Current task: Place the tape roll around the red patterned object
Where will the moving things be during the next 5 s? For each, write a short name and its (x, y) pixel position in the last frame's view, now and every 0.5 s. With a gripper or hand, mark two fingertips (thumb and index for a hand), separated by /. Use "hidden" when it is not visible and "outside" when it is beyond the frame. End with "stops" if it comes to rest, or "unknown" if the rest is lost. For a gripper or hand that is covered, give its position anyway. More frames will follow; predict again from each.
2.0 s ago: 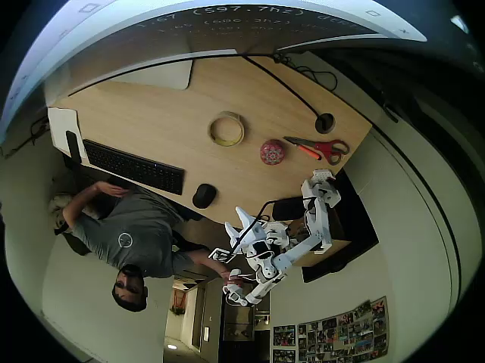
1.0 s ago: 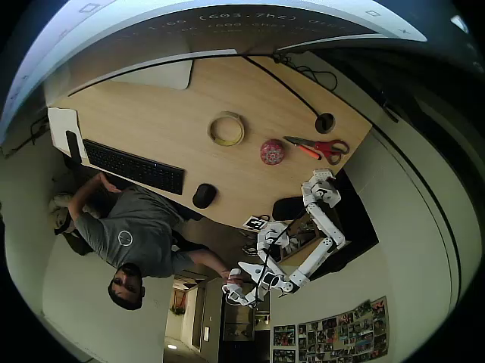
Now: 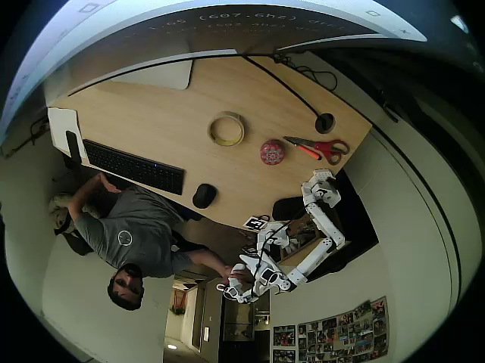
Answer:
white robot gripper: (239, 256)/(241, 258) (241, 235)/(241, 238) (243, 209)/(241, 217) (251, 172)/(239, 200) (255, 171)/(239, 200) (257, 167)/(237, 198) (255, 154)/(236, 183) (255, 143)/(235, 167) (252, 132)/(233, 151) (252, 127)/(233, 143) (253, 125)/(235, 137)
human hand on the right: (224, 285)/(245, 278) (220, 273)/(243, 266) (216, 261)/(240, 254) (211, 250)/(238, 247) (211, 250)/(238, 248) (210, 249)/(238, 248) (209, 243)/(236, 241) (205, 233)/(230, 234) (201, 228)/(226, 230) (201, 223)/(226, 226) (200, 221)/(225, 225)

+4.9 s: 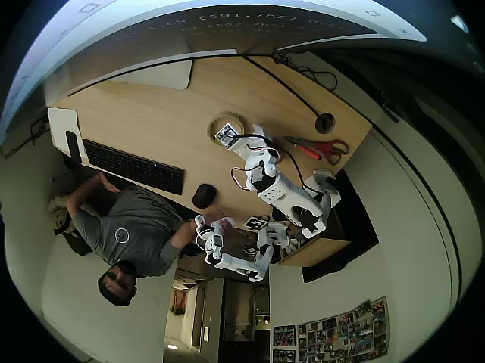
beige masking tape roll: (226, 129) (230, 129) (235, 130) (237, 132) (235, 139) (234, 150) (239, 176) (247, 180) (255, 174) (266, 166) (272, 162)
white robot gripper: (253, 125)/(234, 138) (253, 124)/(239, 133) (253, 122)/(243, 128) (253, 123)/(247, 127) (250, 129)/(245, 133) (251, 140)/(245, 145) (255, 165)/(249, 171) (263, 170)/(257, 176) (271, 162)/(265, 169) (284, 155)/(278, 161) (291, 153)/(285, 158)
human hand on the right: (200, 221)/(225, 225) (202, 221)/(224, 225) (204, 222)/(224, 225) (205, 224)/(223, 227) (203, 235)/(223, 238) (206, 248)/(227, 248) (216, 254)/(235, 254) (221, 251)/(240, 252) (227, 246)/(246, 247) (233, 242)/(251, 244) (236, 240)/(253, 243)

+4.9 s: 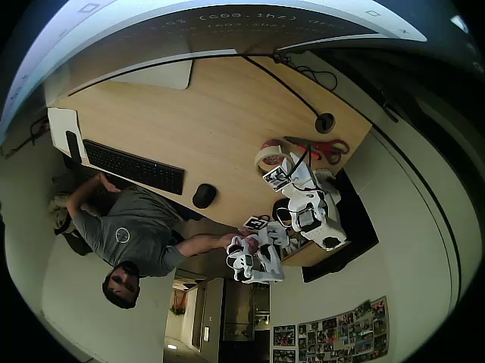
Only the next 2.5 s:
beige masking tape roll: (272, 163) (271, 162) (271, 161) (271, 152) stops
white robot gripper: (291, 153)/(285, 158) (289, 152)/(282, 158) (287, 152)/(281, 157) (287, 155)/(272, 172) (269, 187)/(252, 207) (259, 221)/(250, 241)
human hand on the left: (115, 186)/(120, 191) (115, 186)/(120, 191) (115, 186)/(120, 191) (115, 186)/(120, 191) (120, 189)/(130, 195) (125, 187)/(138, 193)
human hand on the right: (236, 240)/(253, 244) (235, 238)/(253, 241) (234, 237)/(252, 240) (228, 244)/(250, 246) (219, 271)/(243, 266) (222, 278)/(245, 272)

